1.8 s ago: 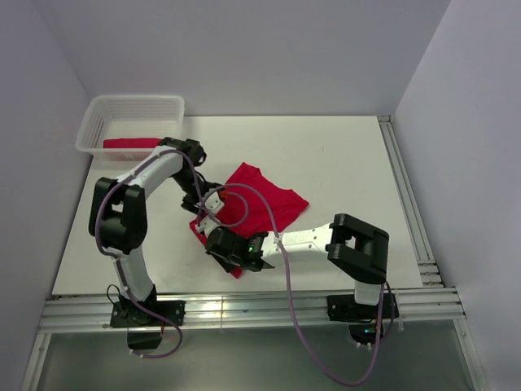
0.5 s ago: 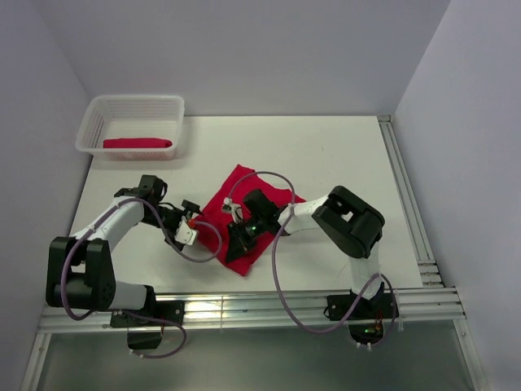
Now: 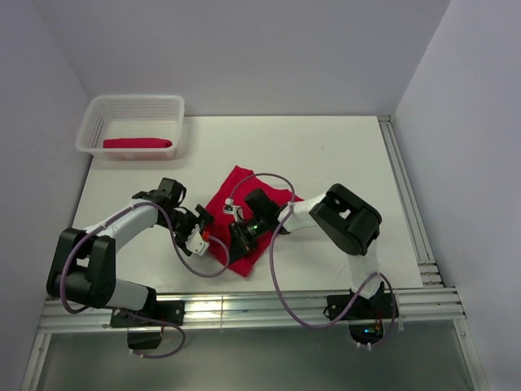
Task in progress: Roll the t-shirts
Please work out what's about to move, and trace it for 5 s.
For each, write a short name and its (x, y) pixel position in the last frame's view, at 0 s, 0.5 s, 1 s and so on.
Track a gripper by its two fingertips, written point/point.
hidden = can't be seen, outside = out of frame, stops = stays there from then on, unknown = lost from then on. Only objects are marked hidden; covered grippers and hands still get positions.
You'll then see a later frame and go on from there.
robot's left gripper: (214, 221)/(201, 243) (206, 234)/(199, 241) (199, 242)/(199, 242) stops
robot's right gripper: (228, 262)/(229, 262) (230, 261)/(231, 261) (232, 260)/(233, 260) (236, 260)/(240, 259) (252, 243)/(260, 240) (245, 265)/(258, 253) (219, 279)/(231, 262) (214, 272)/(224, 254) (219, 261)/(228, 244) (217, 257)/(224, 243) (219, 254)/(222, 248)

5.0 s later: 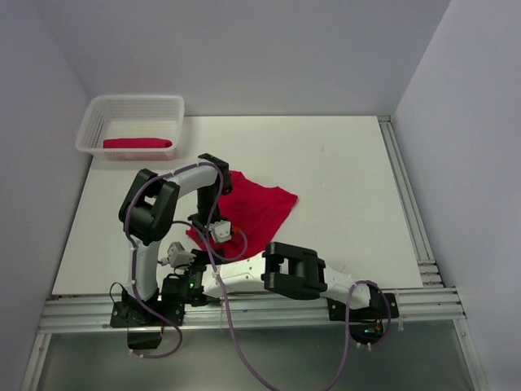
red folded t-shirt: (240, 221) (242, 219) (243, 217) (238, 217) (225, 218) (224, 220) (224, 220) (223, 221) stops
robot's left gripper: (201, 242)/(201, 242) (206, 239)/(199, 242) (210, 228)/(198, 235) (214, 209)/(195, 224) (198, 186)/(181, 207) (187, 181)/(173, 206) (168, 163)/(166, 191) (155, 165)/(162, 194) (176, 183)/(177, 212) (161, 151)/(174, 179) (124, 128)/(153, 150)
robot's right gripper: (219, 252)/(221, 250) (221, 251)/(222, 249) (220, 250)/(221, 248) (217, 249)/(218, 248) (200, 247)/(201, 246) (203, 252)/(204, 250) (203, 251)/(204, 250) (204, 251)/(205, 250) (210, 256)/(211, 256) (212, 255)/(212, 255) (215, 256)/(215, 256)

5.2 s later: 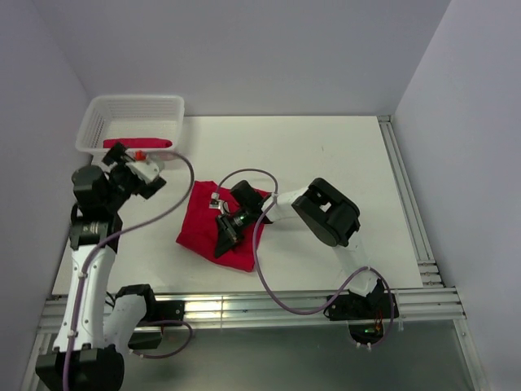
robot's left gripper: (130, 147)/(157, 169) (157, 174)/(173, 201) (186, 223)/(185, 252) (194, 236)/(187, 262) (200, 231)/(193, 252) (199, 238)/(195, 248) (197, 242)/(196, 244) (198, 241)/(197, 243) (199, 239)/(198, 241) stops
robot's right gripper: (216, 257)/(217, 257) (216, 257)/(216, 257) (212, 256)/(213, 256) (211, 255)/(212, 256) (211, 255)/(212, 255) (210, 255)/(211, 255) (210, 251)/(212, 252) (219, 226)/(223, 227) (242, 231)/(248, 228) (233, 258)/(241, 248) (206, 261)/(215, 246)

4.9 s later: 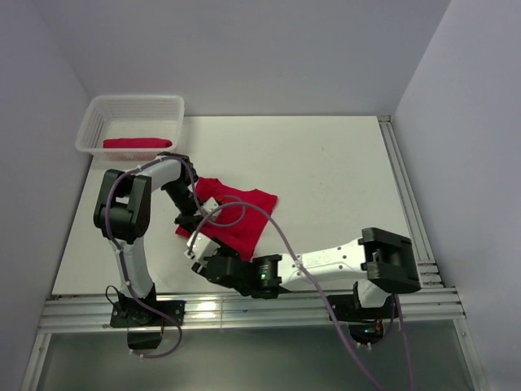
red folded t-shirt: (227, 222) (226, 222) (223, 225) (223, 225) (223, 224) (223, 222) (223, 221) (223, 220) (221, 221) (217, 221) (216, 221)
robot's left gripper: (200, 237)/(199, 238) (200, 240)/(199, 241) (198, 244)/(197, 246) (198, 245)/(197, 246) (198, 244)/(196, 247) (199, 242)/(191, 252) (202, 225)/(194, 235) (196, 227)/(189, 237) (189, 235)/(185, 242) (184, 240)/(182, 245) (185, 237)/(177, 250)
robot's right gripper: (207, 261)/(216, 248) (208, 263)/(215, 245) (210, 262)/(214, 243) (212, 255)/(214, 242) (212, 248)/(213, 246) stops

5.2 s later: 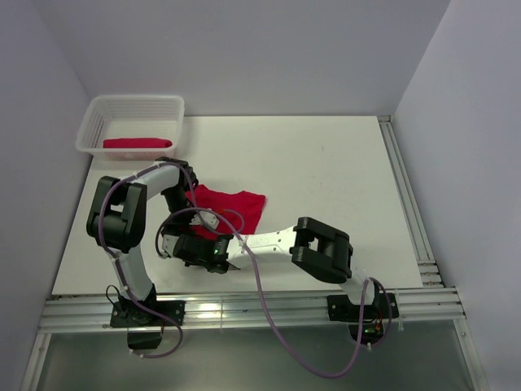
robot's left gripper: (184, 236)/(176, 249) (185, 222)/(176, 238) (176, 190)/(172, 209) (160, 189)/(164, 211) (164, 186)/(168, 209) (173, 199)/(173, 227) (194, 224)/(189, 248) (197, 222)/(194, 245) (201, 223)/(199, 245) (199, 225)/(199, 247) (201, 228)/(201, 233)
robot's right gripper: (209, 250)/(210, 246) (209, 250)/(210, 246) (209, 250)/(209, 247) (207, 249)/(208, 247) (206, 245)/(207, 244) (211, 237)/(212, 237) (208, 237)/(209, 237) (206, 236)/(207, 236) (203, 234)/(204, 234) stops

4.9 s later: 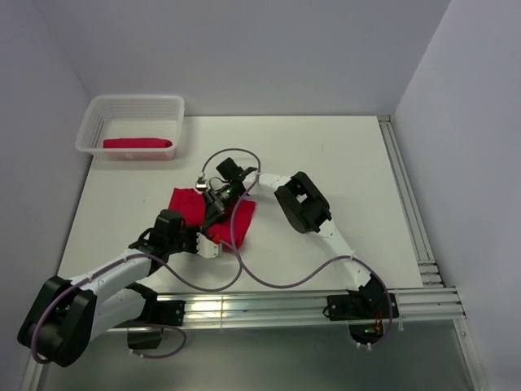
red folded t-shirt: (210, 219) (210, 220) (212, 219) (212, 218) (212, 218) (209, 226) (207, 233) stops
robot's left gripper: (201, 229)/(201, 233) (201, 230)/(201, 235) (204, 231)/(202, 236) (206, 230)/(204, 234) (207, 230)/(205, 233) (207, 235)/(206, 237) (204, 249)/(203, 250) stops
robot's right gripper: (202, 232)/(203, 233) (206, 226)/(209, 228) (230, 192)/(234, 193) (248, 198)/(255, 198) (278, 189)/(287, 188) (264, 215)/(272, 209) (219, 250)/(228, 234) (213, 260)/(219, 239) (207, 263)/(211, 241) (207, 261)/(211, 244) (209, 255)/(210, 247)

